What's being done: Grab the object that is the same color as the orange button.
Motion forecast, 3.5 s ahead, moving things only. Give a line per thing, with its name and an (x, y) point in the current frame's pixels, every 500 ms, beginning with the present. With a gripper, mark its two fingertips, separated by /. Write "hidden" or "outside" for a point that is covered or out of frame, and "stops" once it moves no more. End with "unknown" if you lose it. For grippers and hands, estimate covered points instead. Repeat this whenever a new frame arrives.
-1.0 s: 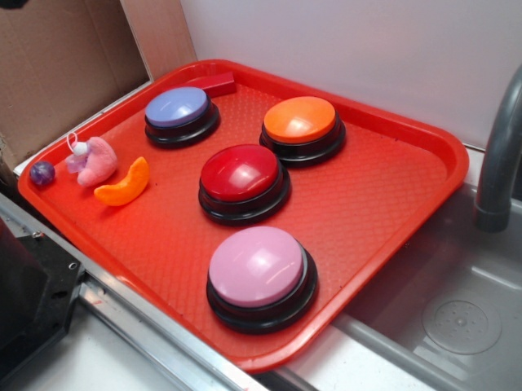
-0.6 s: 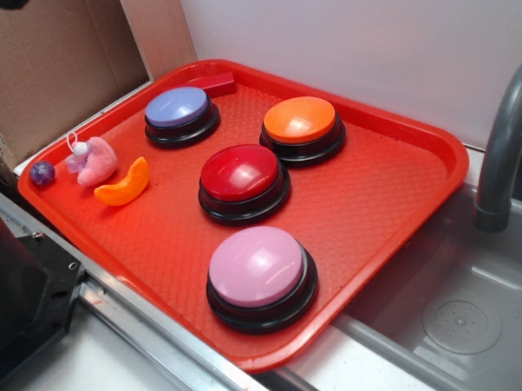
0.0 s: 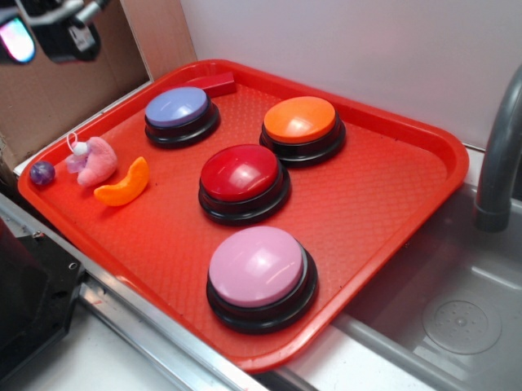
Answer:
orange toy fruit slice: (126, 186) (126, 186) (126, 186) (124, 186) (124, 186) (124, 179) (115, 139) (108, 96)
robot's right gripper: (29, 60)/(81, 56) (69, 127)/(125, 114) (91, 155)/(148, 142) (106, 180)/(163, 168) (114, 198)/(162, 186) (123, 194)/(150, 186) (118, 148)/(147, 143) (116, 97)/(145, 96)

